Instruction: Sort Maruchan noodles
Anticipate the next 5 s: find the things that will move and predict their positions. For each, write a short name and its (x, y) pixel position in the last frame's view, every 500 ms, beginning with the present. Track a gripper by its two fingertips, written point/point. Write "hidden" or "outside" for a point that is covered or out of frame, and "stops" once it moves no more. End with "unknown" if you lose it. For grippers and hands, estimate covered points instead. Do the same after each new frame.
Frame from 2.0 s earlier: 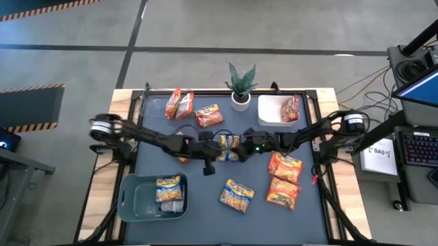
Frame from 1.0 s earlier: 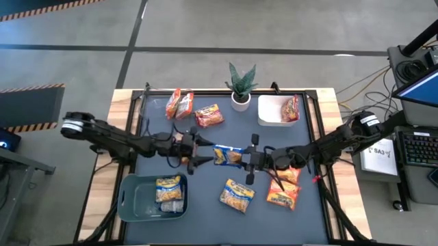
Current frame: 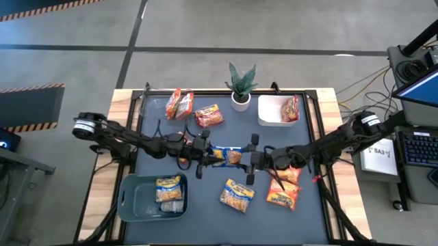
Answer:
blue and yellow noodle packet: (226, 156) (198, 167) (170, 178) (142, 189) (145, 195) stops
robot's left gripper: (225, 156)/(225, 159) (211, 159)/(210, 161) (163, 163)/(162, 166) (147, 188)/(146, 190) (146, 196)/(146, 198) (145, 192)/(145, 197) (145, 181)/(145, 189) (151, 187)/(151, 189) (154, 186)/(154, 186) (172, 185)/(172, 185) (178, 193)/(178, 193)
robot's right gripper: (229, 160)/(231, 151) (237, 158)/(239, 146) stops

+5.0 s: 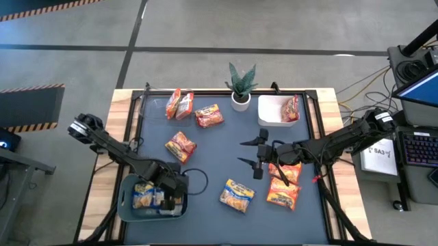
red noodle packet: (181, 147) (181, 147) (181, 147) (181, 147) (181, 147) (181, 147) (181, 147) (196, 149) (217, 153) (222, 155) (223, 155)
robot's left gripper: (178, 193)/(178, 193) (184, 186)/(184, 186) (197, 158)/(197, 158) (190, 149)/(190, 149) (179, 141)/(179, 141) (177, 138)/(177, 138) (178, 138)/(178, 138) (179, 138)/(179, 138) (193, 150)/(193, 150) (203, 154)/(203, 154) (217, 161)/(217, 161)
robot's right gripper: (238, 157)/(240, 145) (237, 158)/(240, 146) (239, 167)/(242, 158) (222, 155)/(227, 147) (202, 144)/(208, 138) (192, 144)/(198, 141) (191, 145)/(194, 143) (204, 146)/(204, 146) (232, 156)/(232, 156) (238, 160)/(241, 156) (243, 155)/(248, 149)

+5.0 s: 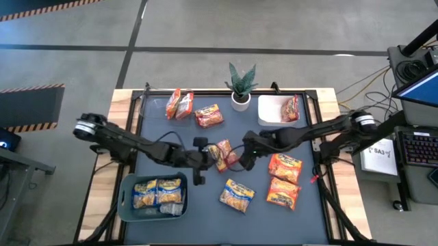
red noodle packet: (223, 155) (223, 155) (223, 155) (223, 155) (224, 154) (235, 149) (245, 143) (261, 128) (278, 111) (282, 108) (282, 109)
robot's left gripper: (217, 161)/(217, 161) (217, 162)/(217, 162) (217, 161)/(217, 161) (217, 161)/(217, 161) (216, 161)/(216, 161) (210, 152)/(210, 152) (203, 138)/(203, 138) stops
robot's right gripper: (243, 155)/(248, 149) (238, 152)/(242, 148) (229, 153)/(236, 148) (221, 155)/(225, 151) (222, 155)/(224, 152) (225, 153)/(227, 151) (237, 147)/(240, 145) (272, 118)/(278, 116) (279, 103)/(284, 101) (277, 109)/(282, 107) (276, 110)/(282, 108)

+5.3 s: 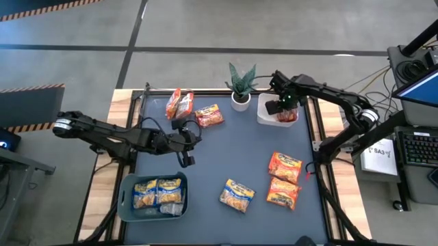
blue and yellow noodle packet: (237, 195) (237, 195) (237, 195) (237, 195) (237, 195) (237, 195) (237, 195) (237, 195) (236, 195) (232, 174) (230, 160)
robot's left gripper: (201, 139)/(201, 139) (201, 139)/(201, 139) (201, 139)/(201, 139) (201, 139)/(201, 139) (201, 139)/(201, 139) (201, 139)/(201, 139) (206, 141)/(206, 141) (208, 155)/(208, 155) (210, 176)/(210, 176) (214, 175)/(214, 175) (221, 166)/(221, 166)
robot's right gripper: (278, 111)/(283, 110) (277, 108)/(285, 106) (280, 102)/(286, 100) (279, 101)/(279, 101) (284, 101)/(284, 101) (269, 106)/(269, 106) (250, 147)/(250, 147) (235, 179)/(235, 179) (237, 192)/(237, 192) (232, 169)/(232, 169) (245, 162)/(245, 162)

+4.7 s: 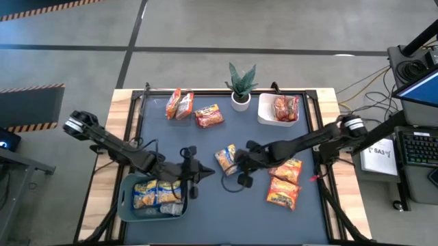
blue and yellow noodle packet: (229, 160) (231, 160) (231, 160) (231, 160) (229, 160) (228, 160) (226, 164) (223, 167) (221, 171) stops
robot's left gripper: (215, 172)/(215, 172) (224, 165)/(224, 165) (224, 165)/(224, 165) (221, 165)/(221, 165) (220, 166)/(220, 166) (220, 166)/(220, 166) (220, 166)/(220, 166) (222, 163)/(222, 163) (213, 157)/(215, 166) (217, 162)/(218, 172) (217, 165)/(218, 169)
robot's right gripper: (238, 167)/(238, 167) (245, 158)/(245, 158) (244, 155)/(245, 154) (237, 158)/(242, 153) (230, 163)/(234, 158) (230, 161)/(233, 157) (230, 161)/(232, 158) (230, 162)/(231, 159) (227, 171)/(227, 166) stops

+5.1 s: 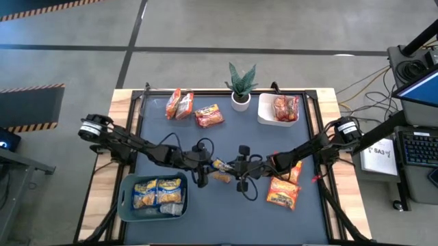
blue and yellow noodle packet: (220, 170) (221, 170) (220, 171) (218, 174) (216, 177) (191, 182) (163, 182) (155, 191) (149, 192) stops
robot's left gripper: (218, 166)/(218, 169) (218, 166)/(219, 169) (218, 166)/(219, 169) (219, 167)/(219, 170) (211, 173)/(210, 176) (185, 177)/(185, 180) (156, 181)/(158, 184) (150, 191)/(151, 194) (147, 187)/(149, 189) (145, 188)/(147, 190) (136, 189)/(142, 194)
robot's right gripper: (225, 170)/(226, 164) (226, 170)/(226, 165) (224, 171)/(225, 161) (230, 165)/(231, 151) (240, 157)/(241, 143) stops

